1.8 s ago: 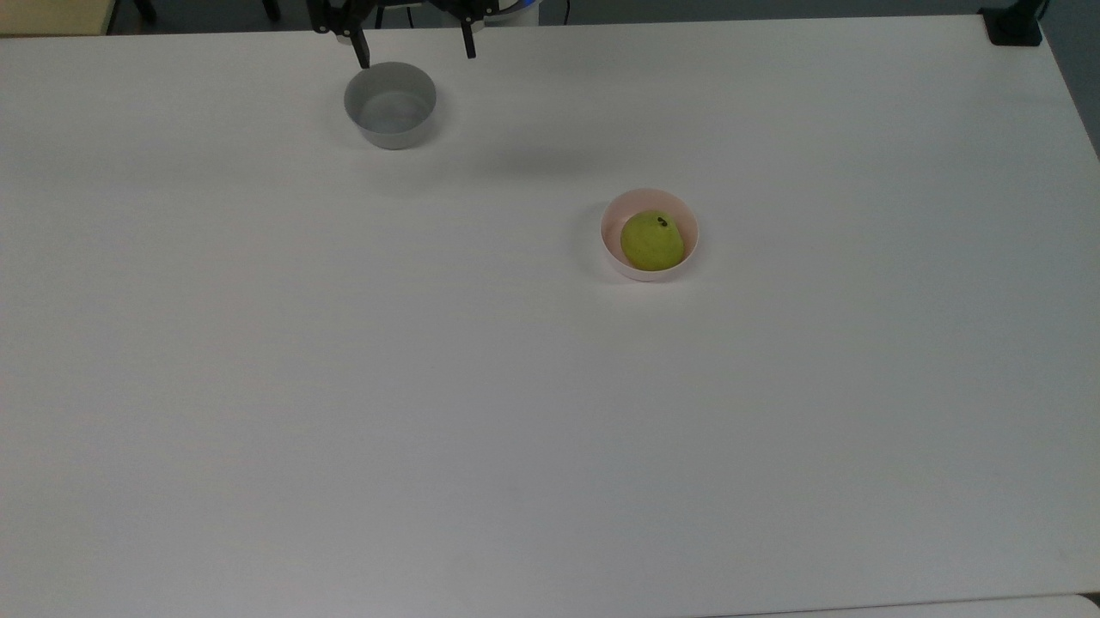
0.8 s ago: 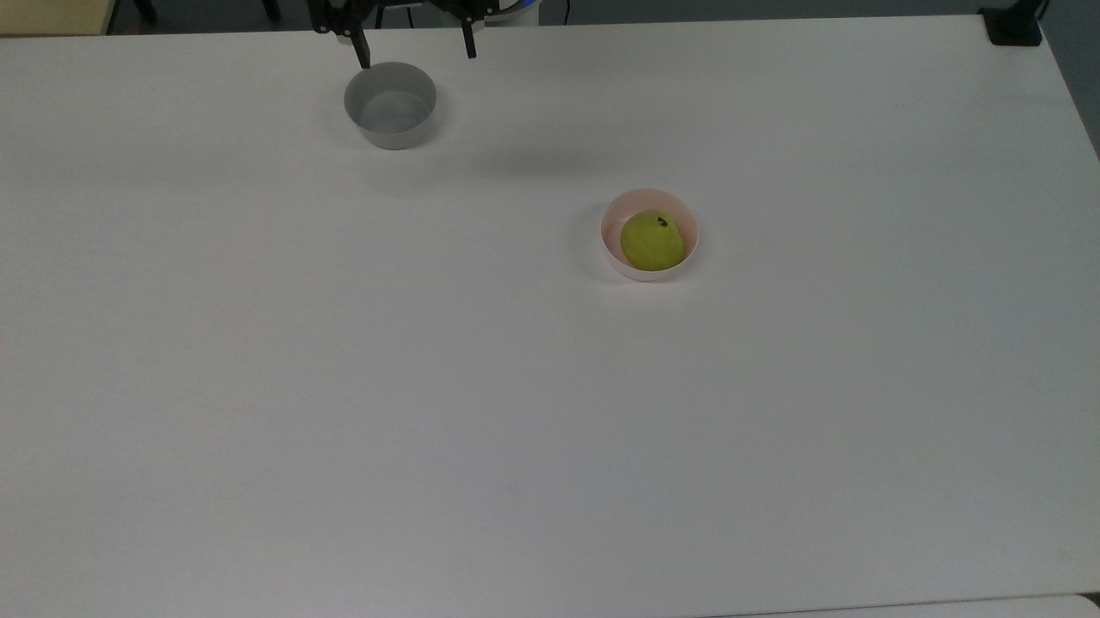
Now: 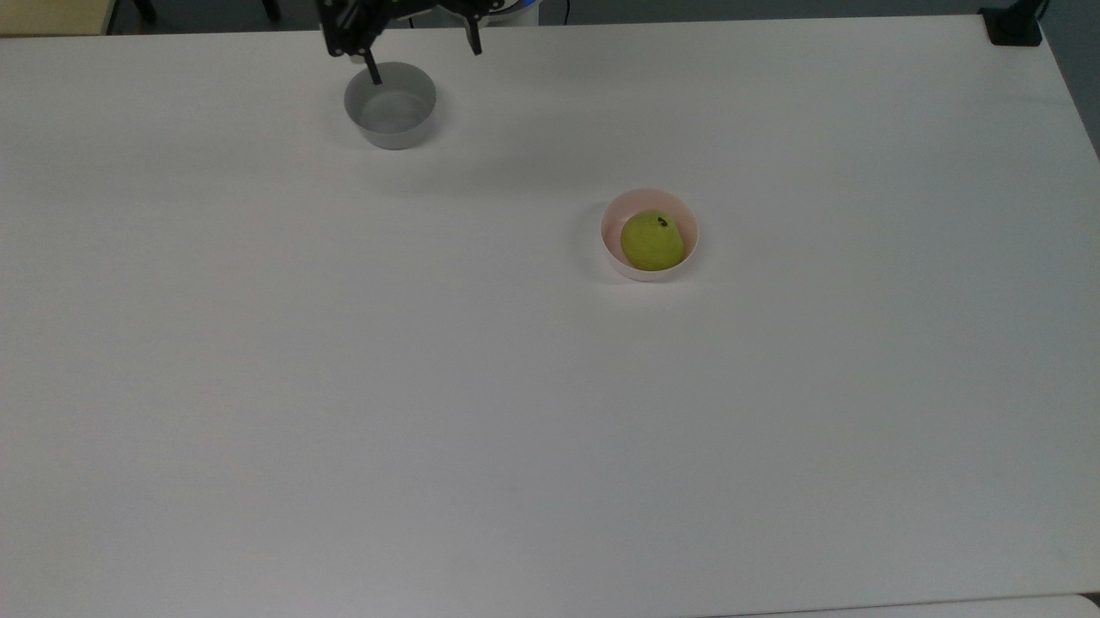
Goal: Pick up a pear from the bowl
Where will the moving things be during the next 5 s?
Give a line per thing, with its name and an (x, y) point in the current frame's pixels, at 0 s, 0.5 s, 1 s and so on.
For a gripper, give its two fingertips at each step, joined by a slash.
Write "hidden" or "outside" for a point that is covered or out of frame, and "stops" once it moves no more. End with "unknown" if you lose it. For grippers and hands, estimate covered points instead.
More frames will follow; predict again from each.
green pear: (651, 240) (651, 240) (651, 240) (651, 240) (651, 240) (650, 240) (650, 241) (651, 224) (631, 183) (552, 132) (472, 87)
gripper: (382, 80)/(474, 56) (489, 93)/(579, 73) (575, 156)/(660, 144) (610, 211)/(689, 197) (626, 240)/(699, 225) (631, 256)/(685, 244) (635, 256)/(682, 245) (635, 242)/(685, 231) (606, 185)/(660, 176) (525, 112)/(586, 106) (437, 79)/(501, 72)

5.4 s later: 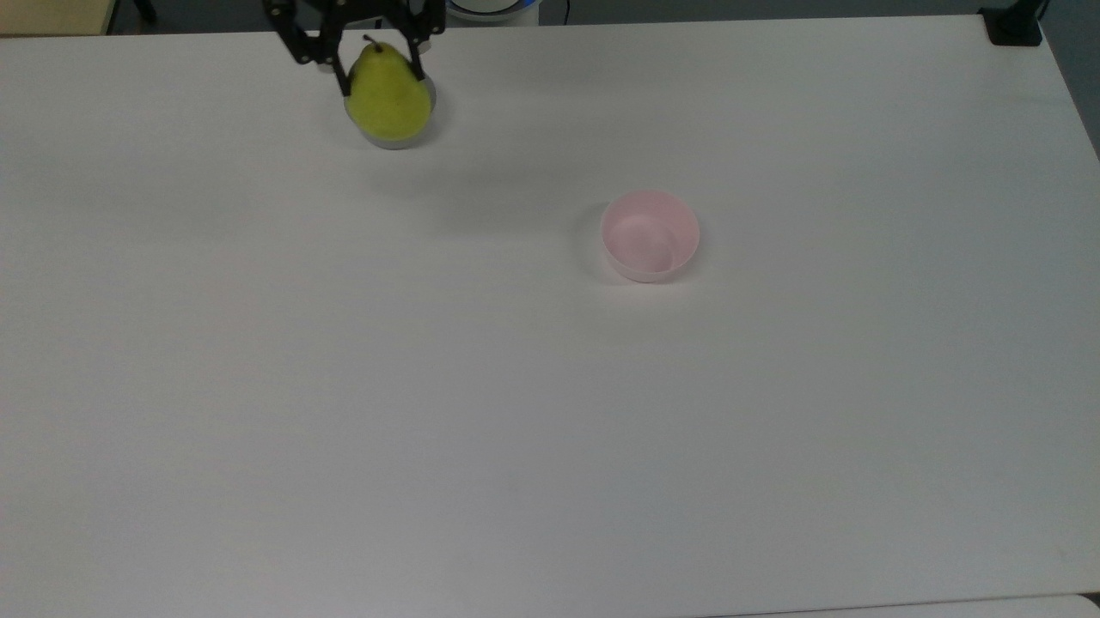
green pear: (388, 94) (338, 214) (336, 289) (339, 322) (334, 328) stops
gripper: (354, 90)/(418, 77) (304, 206)/(364, 199) (301, 287)/(356, 283) (311, 321)/(363, 318) (299, 319)/(358, 317) (286, 302)/(364, 299) (276, 209)/(360, 210) (284, 75)/(370, 80) (347, 20)/(439, 24) (337, 54)/(433, 52) (337, 60)/(434, 57)

